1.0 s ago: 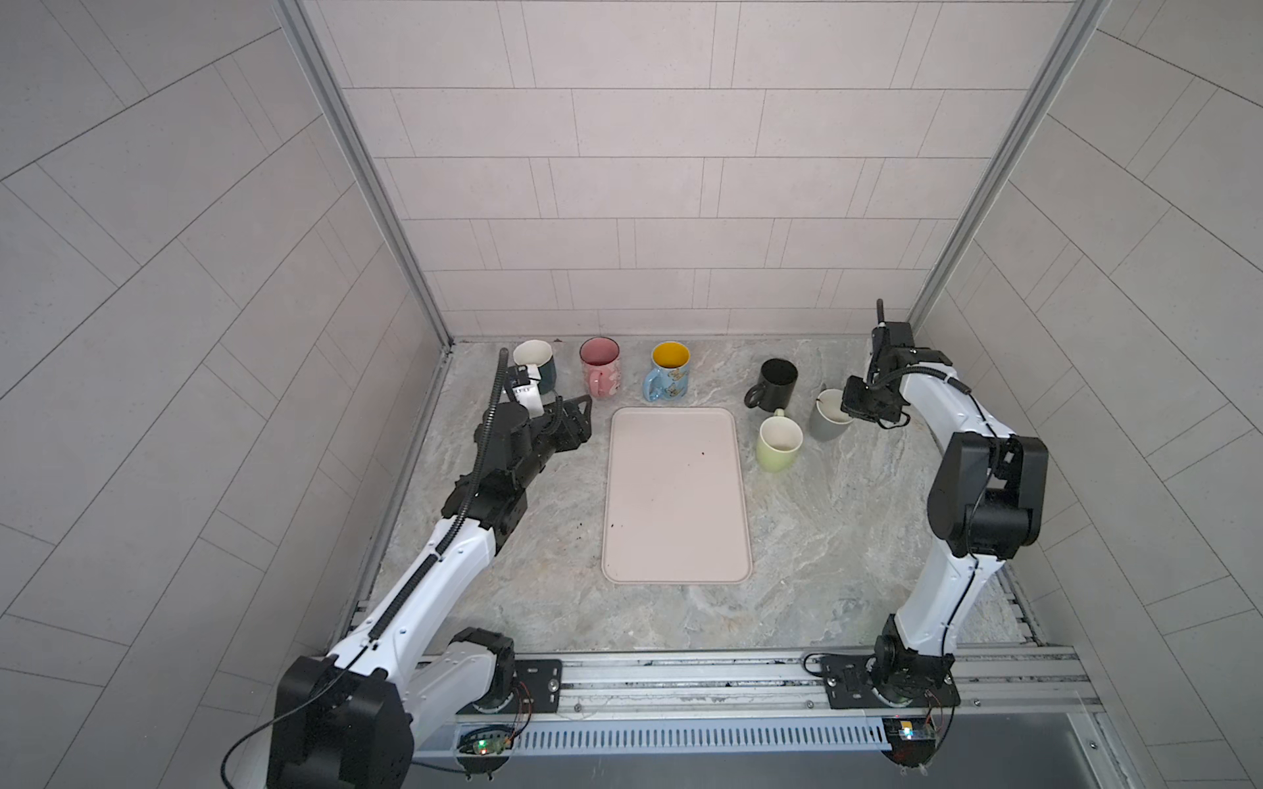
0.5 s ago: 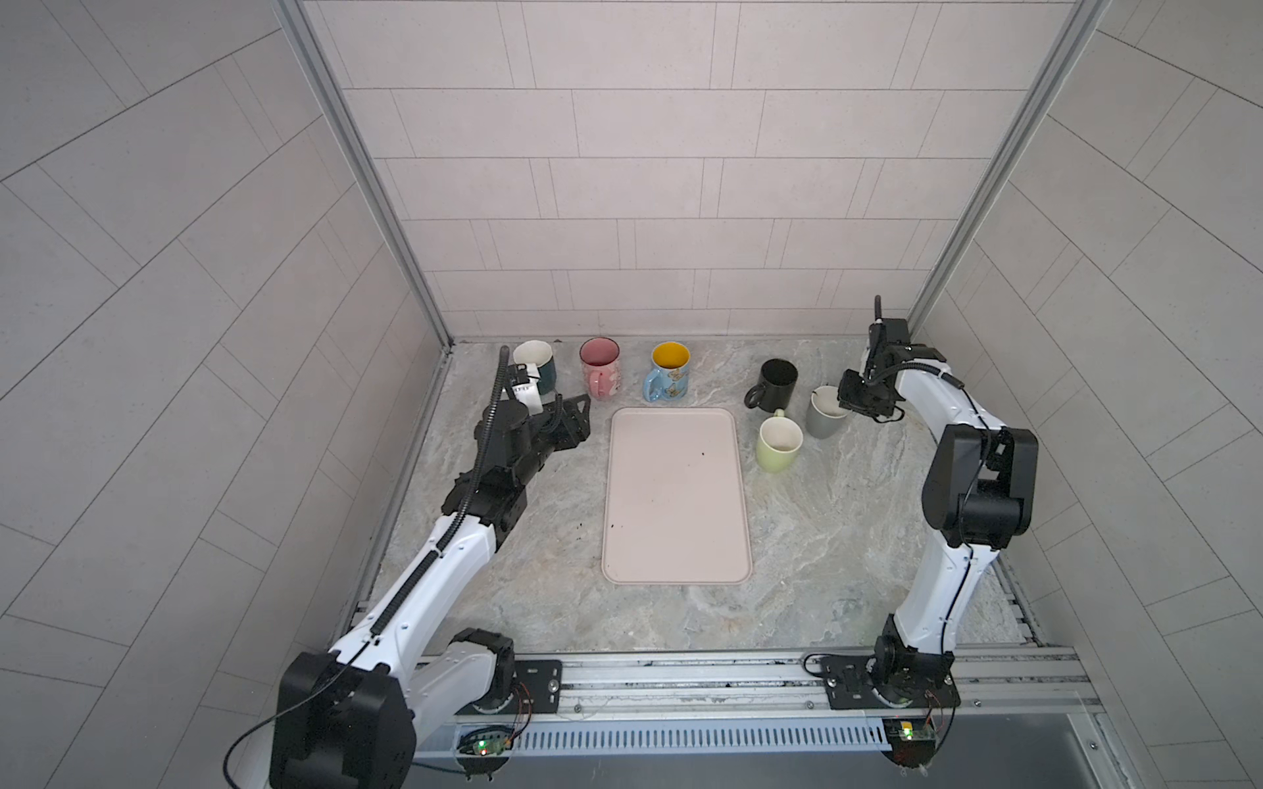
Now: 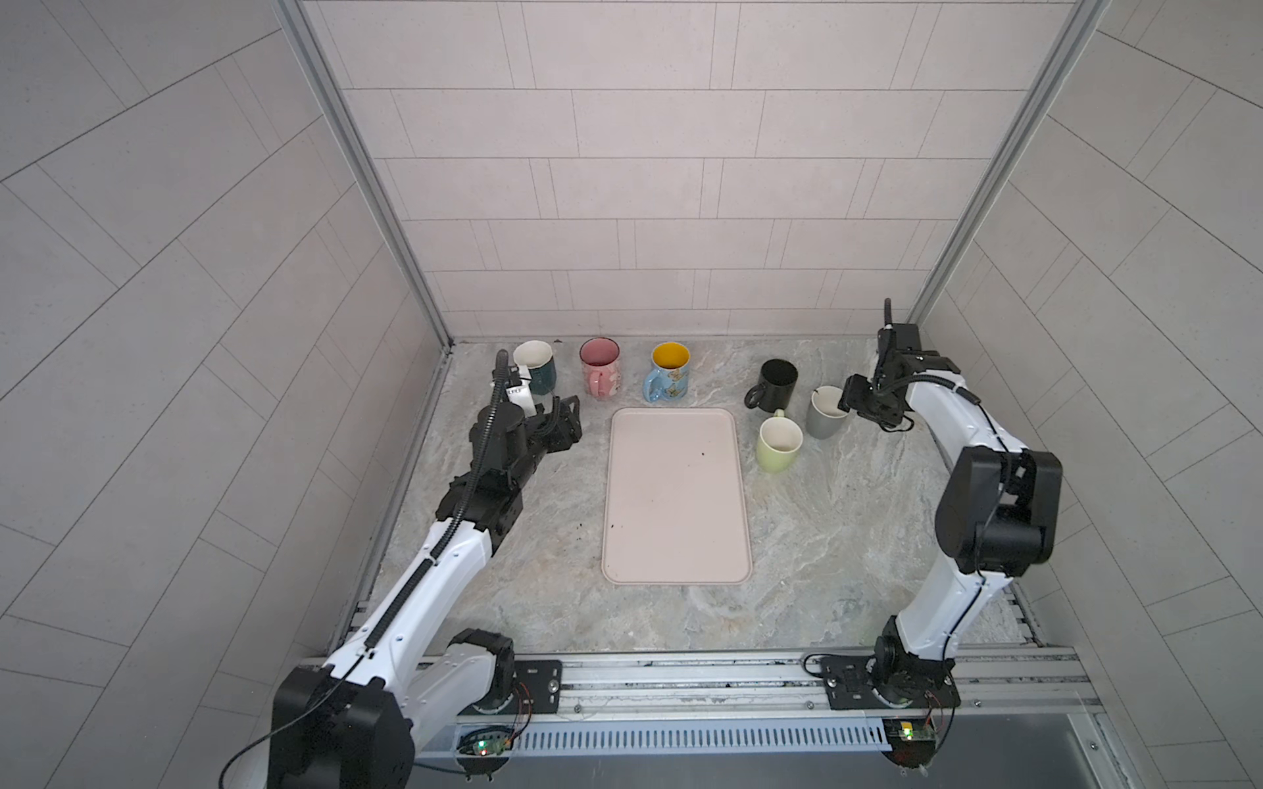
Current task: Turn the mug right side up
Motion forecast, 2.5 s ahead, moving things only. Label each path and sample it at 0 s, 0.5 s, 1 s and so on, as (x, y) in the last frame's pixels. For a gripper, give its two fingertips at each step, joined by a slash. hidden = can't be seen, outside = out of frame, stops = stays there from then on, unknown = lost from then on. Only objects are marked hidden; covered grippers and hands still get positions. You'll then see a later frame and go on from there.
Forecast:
left gripper: (576, 398)/(578, 430) (537, 430)/(547, 454) (531, 462)/(540, 485) (528, 464)/(534, 486) (532, 440)/(540, 464) (535, 440)/(543, 464)
right gripper: (841, 406)/(851, 389) (853, 458)/(856, 432) (824, 480)/(824, 452) (807, 484)/(805, 454) stops

